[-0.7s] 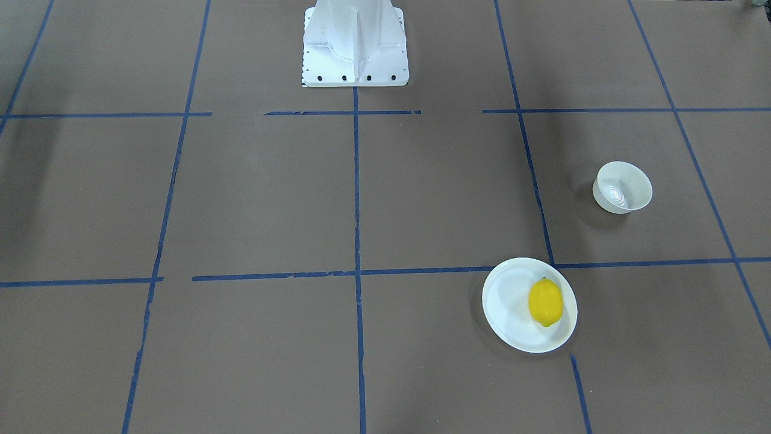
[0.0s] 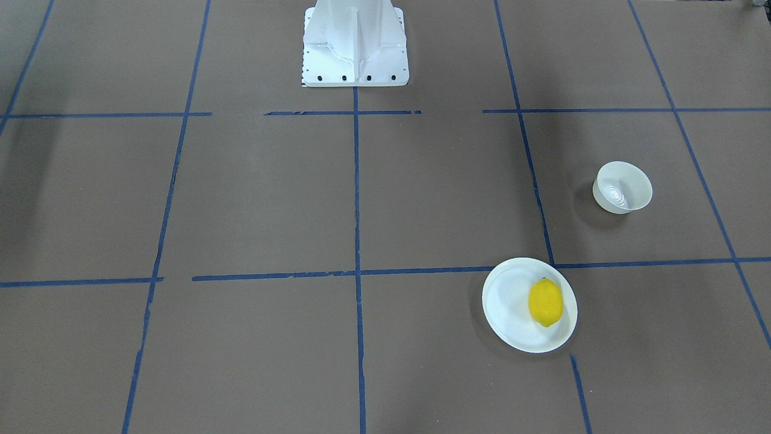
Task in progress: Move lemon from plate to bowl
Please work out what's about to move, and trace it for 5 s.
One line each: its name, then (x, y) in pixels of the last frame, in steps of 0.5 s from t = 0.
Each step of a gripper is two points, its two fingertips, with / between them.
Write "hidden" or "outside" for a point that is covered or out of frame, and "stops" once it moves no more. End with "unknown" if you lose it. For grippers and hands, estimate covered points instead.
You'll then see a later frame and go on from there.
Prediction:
yellow lemon: (546, 301) (546, 301) (546, 301) (546, 301) (546, 301) (548, 301) (563, 298) (579, 295) (611, 265) (665, 197) (674, 179)
robot's left gripper: outside outside (698, 239)/(652, 232) (622, 273)/(576, 273) (582, 299)/(538, 300) (569, 301)/(526, 302) (559, 301)/(525, 301) (570, 300)/(540, 302) (625, 263)/(591, 264) (674, 195)/(640, 194) (681, 178)/(651, 180)

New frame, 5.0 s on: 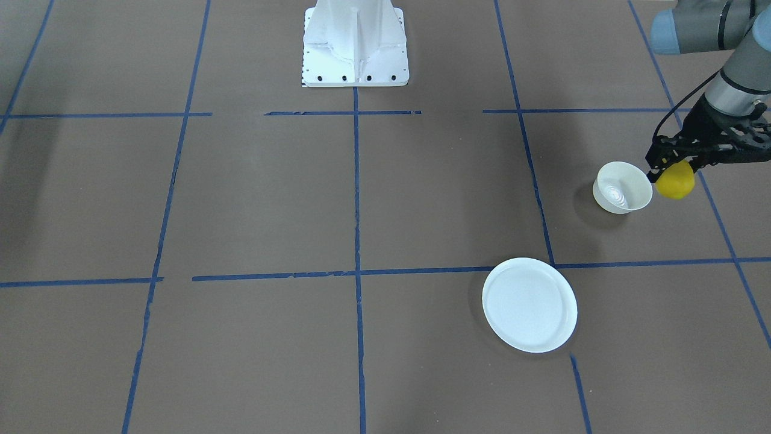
yellow lemon: (675, 178) (652, 185) (631, 185) (618, 184) stops
robot's left gripper: (680, 179)/(650, 181) (655, 189)/(628, 190) (638, 185)/(612, 185) (645, 180)/(608, 180) (673, 170)/(636, 170) outside/(733, 154) outside outside outside stops

